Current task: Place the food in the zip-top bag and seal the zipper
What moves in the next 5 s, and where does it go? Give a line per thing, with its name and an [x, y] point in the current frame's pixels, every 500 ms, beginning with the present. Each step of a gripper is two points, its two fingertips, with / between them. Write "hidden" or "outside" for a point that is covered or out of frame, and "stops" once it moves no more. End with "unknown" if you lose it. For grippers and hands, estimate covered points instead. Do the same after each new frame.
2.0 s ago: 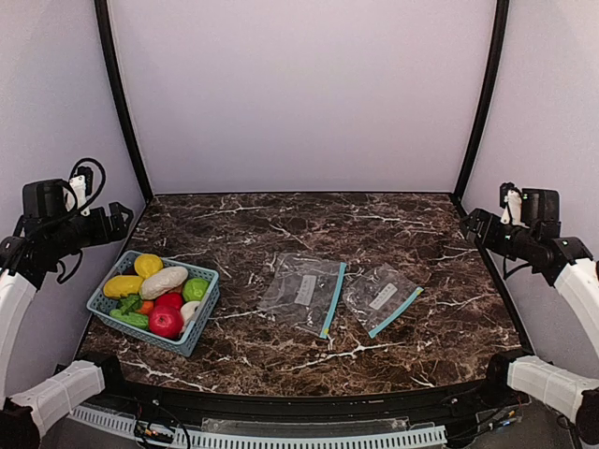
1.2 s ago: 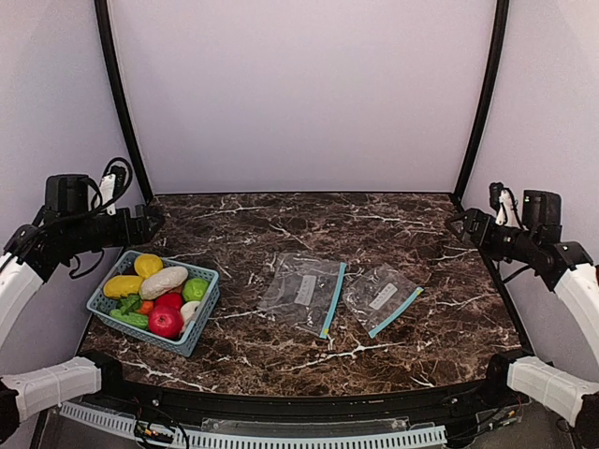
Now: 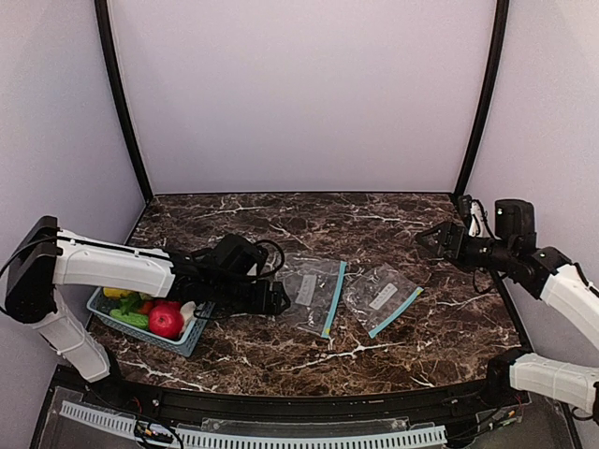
large clear zip-top bag with blue zipper: [305, 293] [307, 292] [309, 291] [307, 285] [308, 260] [312, 231] [309, 237] [306, 239] [300, 239] [308, 247] [316, 261]
robot's left gripper: [258, 303]/[289, 303] [259, 309]/[287, 308] [266, 310]/[287, 309] [277, 308]/[283, 308] [288, 267]/[289, 267] [286, 259]/[286, 259] [286, 258]/[287, 258] [285, 262]/[285, 261] [282, 263]/[282, 263] [246, 262]/[272, 259] [251, 228]/[277, 241]
robot's right gripper: [417, 237]/[438, 250] [416, 240]/[437, 252] [416, 241]/[437, 254] [415, 241]/[436, 254] [395, 249]/[413, 261] [363, 247]/[373, 256] [345, 260]/[351, 265] [347, 259]/[348, 260] [346, 261]/[346, 262] [354, 246]/[354, 246] [335, 267]/[335, 267]

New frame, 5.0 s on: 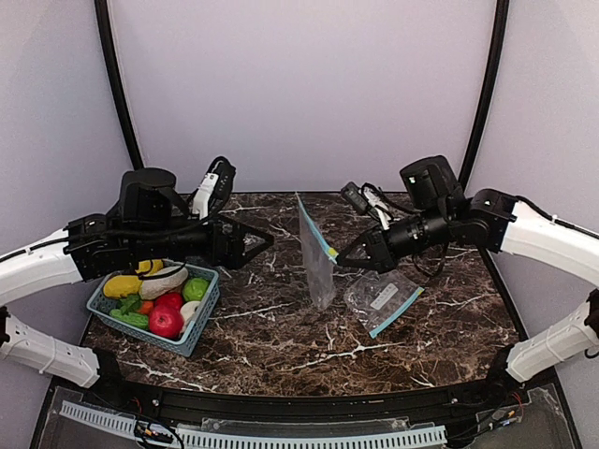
large clear zip-top bag with blue zipper: [318, 257] [284, 305] [288, 315] [299, 324] [299, 331] [299, 338] [296, 338] [294, 326] [297, 327] [299, 326] [310, 320]
robot's left gripper: [245, 229]/[272, 240] [294, 248]/[307, 268] [307, 265]/[314, 281] [308, 278]/[311, 290] [309, 288]/[310, 295] [308, 296]/[309, 298] [300, 301]/[300, 301] [295, 288]/[295, 288] [296, 287]/[297, 288] [297, 288]/[297, 288] [297, 280]/[302, 291]
robot's right gripper: [338, 261]/[338, 261] [323, 296]/[323, 296] [324, 298]/[324, 297] [325, 297]/[325, 296] [331, 300]/[331, 299] [332, 298]/[332, 298] [332, 300]/[340, 279] [326, 299]/[339, 278] [316, 301]/[324, 285] [316, 284]/[317, 281] [316, 283]/[316, 283]

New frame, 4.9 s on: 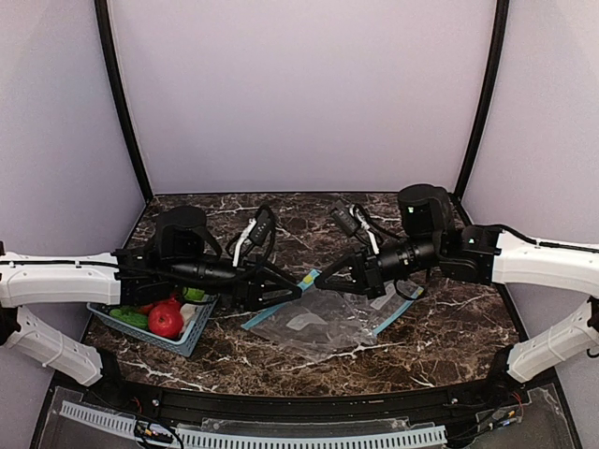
large clear zip-top bag with blue zipper: [310, 319] [309, 326] [306, 329] [306, 322] [313, 316] [322, 309] [331, 303] [335, 296] [336, 293] [320, 278] [301, 262]
robot's left gripper: [296, 282]/[300, 293] [307, 277]/[310, 284] [309, 281]/[310, 283] [309, 279]/[310, 280] [307, 277]/[308, 279] [298, 282]/[299, 283] [287, 291]/[288, 292] [277, 292]/[278, 293] [265, 300]/[267, 302] [256, 288]/[258, 289] [255, 260]/[257, 261]
robot's right gripper: [316, 283]/[316, 283] [315, 287]/[315, 287] [315, 286]/[315, 286] [316, 278]/[316, 278] [331, 261]/[331, 261] [343, 251]/[343, 251] [356, 243]/[356, 243] [359, 233]/[360, 233] [355, 232]/[355, 232] [342, 216]/[356, 213] [333, 218]/[350, 223]

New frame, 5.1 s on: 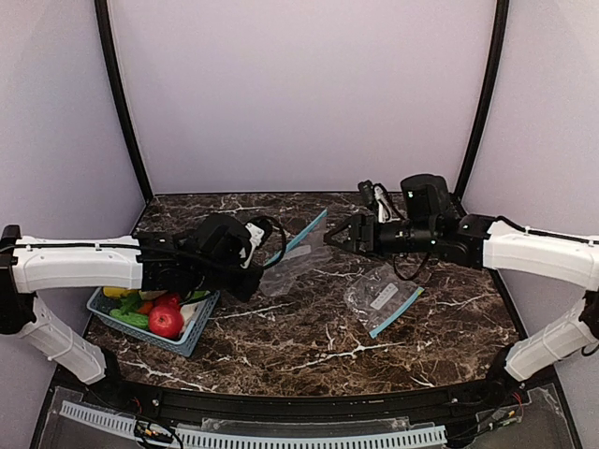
robot's left gripper: [257, 272]/[260, 274] [263, 297]/[265, 298] [269, 304]/[272, 305] [273, 305]/[275, 306] [274, 305]/[277, 306] [275, 305]/[278, 306] [279, 306]/[282, 307] [286, 307]/[288, 308] [288, 307]/[290, 308] [294, 307]/[296, 307] [294, 307]/[297, 308]
robot's right gripper: [324, 239]/[342, 245] [316, 266]/[329, 273] [317, 267]/[328, 273] [315, 273]/[324, 278] [312, 272]/[320, 277] [310, 274]/[317, 278] [307, 272]/[312, 275] [306, 273]/[309, 275] [311, 272]/[317, 277] [317, 265]/[323, 269] [316, 271]/[321, 275]

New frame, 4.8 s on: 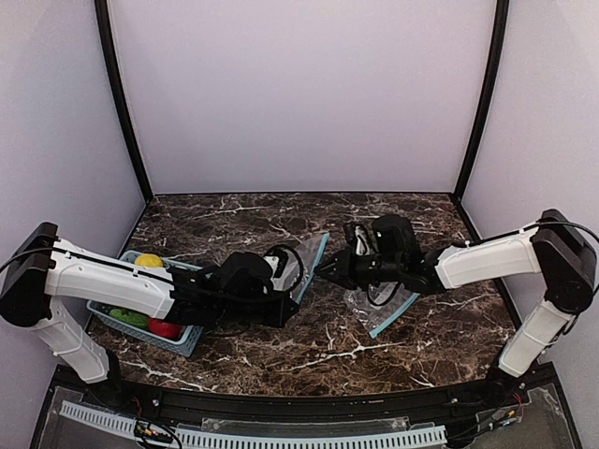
large clear zip-top bag with blue zipper: [297, 267] [298, 267] [297, 269] [301, 270] [348, 291] [348, 292] [348, 292] [348, 292] [347, 284] [345, 276] [332, 255]
robot's left gripper: [294, 307]/[297, 307] [295, 307]/[298, 308] [295, 310]/[297, 311] [287, 307]/[309, 311] [268, 277]/[301, 281] [289, 275]/[320, 279] [290, 296]/[318, 293] [305, 284]/[330, 280] [320, 293]/[334, 290] [330, 284]/[331, 284] [306, 254]/[306, 254]
robot's right gripper: [316, 270]/[321, 273] [314, 272]/[318, 275] [313, 274]/[314, 274] [315, 266]/[315, 266] [336, 222]/[336, 222] [331, 259]/[331, 259] [377, 268]/[391, 272] [381, 269]/[393, 276] [376, 273]/[386, 279] [384, 253]/[395, 259] [396, 229]/[404, 235]

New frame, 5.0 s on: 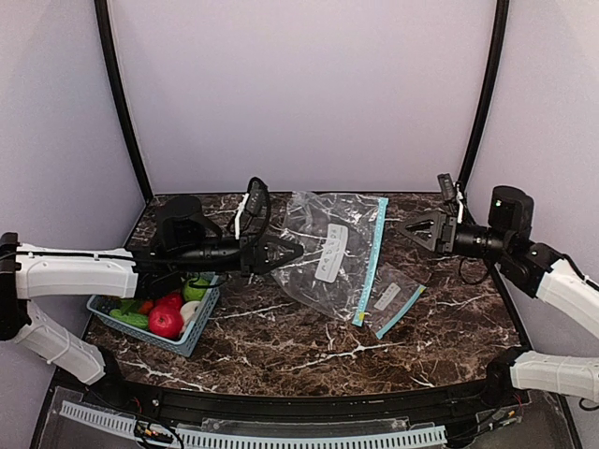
robot's right gripper: [398, 227]/[405, 232] [390, 242]/[392, 242] [385, 246]/[386, 245] [384, 246]/[385, 244] [388, 246]/[388, 244] [385, 254]/[386, 253] [382, 258]/[382, 257] [381, 259]/[380, 258] stops

